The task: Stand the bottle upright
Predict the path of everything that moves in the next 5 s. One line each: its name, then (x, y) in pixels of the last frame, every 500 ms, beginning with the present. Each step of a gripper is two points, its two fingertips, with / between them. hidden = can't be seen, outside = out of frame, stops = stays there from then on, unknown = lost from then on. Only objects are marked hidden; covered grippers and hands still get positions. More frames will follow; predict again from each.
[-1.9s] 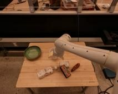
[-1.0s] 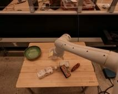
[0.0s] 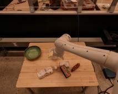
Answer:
robot's right gripper: (62, 59)/(49, 57) (61, 59)/(49, 57) (59, 64)/(47, 61) (58, 67)/(46, 63) (56, 70)/(45, 65) (56, 70)/(45, 65) (56, 70)/(45, 65) (56, 70)/(45, 65) (50, 69)/(39, 62) (44, 72)/(34, 64) (47, 71)/(37, 62)

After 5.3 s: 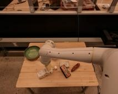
clear plastic bottle with white label: (46, 72) (46, 72) (46, 72) (46, 72) (46, 72) (45, 73) (42, 70) (41, 64) (40, 62) (42, 62) (44, 63)
robot's right gripper: (48, 69)/(38, 61) (49, 70)/(40, 61) (51, 70)/(42, 62) (52, 72)/(44, 63) (54, 73)/(46, 64) (50, 71)/(47, 67) (46, 67)/(46, 67) (44, 57)/(43, 57) (41, 54)/(40, 54) (44, 55)/(43, 54) (46, 56)/(45, 56)

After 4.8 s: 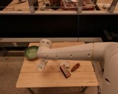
clear plastic bottle with white label: (44, 63) (44, 63) (43, 64) (46, 65) (48, 66) (49, 66) (49, 65) (45, 63) (45, 63) (51, 64) (53, 65)
robot's right gripper: (45, 55)/(45, 55) (46, 57)/(45, 56) (45, 57)/(44, 57) (48, 59)/(47, 59) (50, 60)/(49, 60) (51, 60)/(50, 59) (53, 58)/(52, 58) (46, 56)/(45, 56) (46, 56)/(45, 56) (52, 59)/(51, 59) (52, 59)/(51, 59)

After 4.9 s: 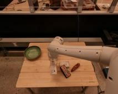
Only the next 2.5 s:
clear plastic bottle with white label: (53, 65) (52, 65) (48, 68) (48, 70) (49, 70) (49, 69)
robot's right gripper: (52, 59)/(51, 59) (50, 59)/(49, 60) (44, 63)/(43, 64) (42, 65)/(42, 66) (43, 67)/(43, 68) (43, 68)/(43, 69)

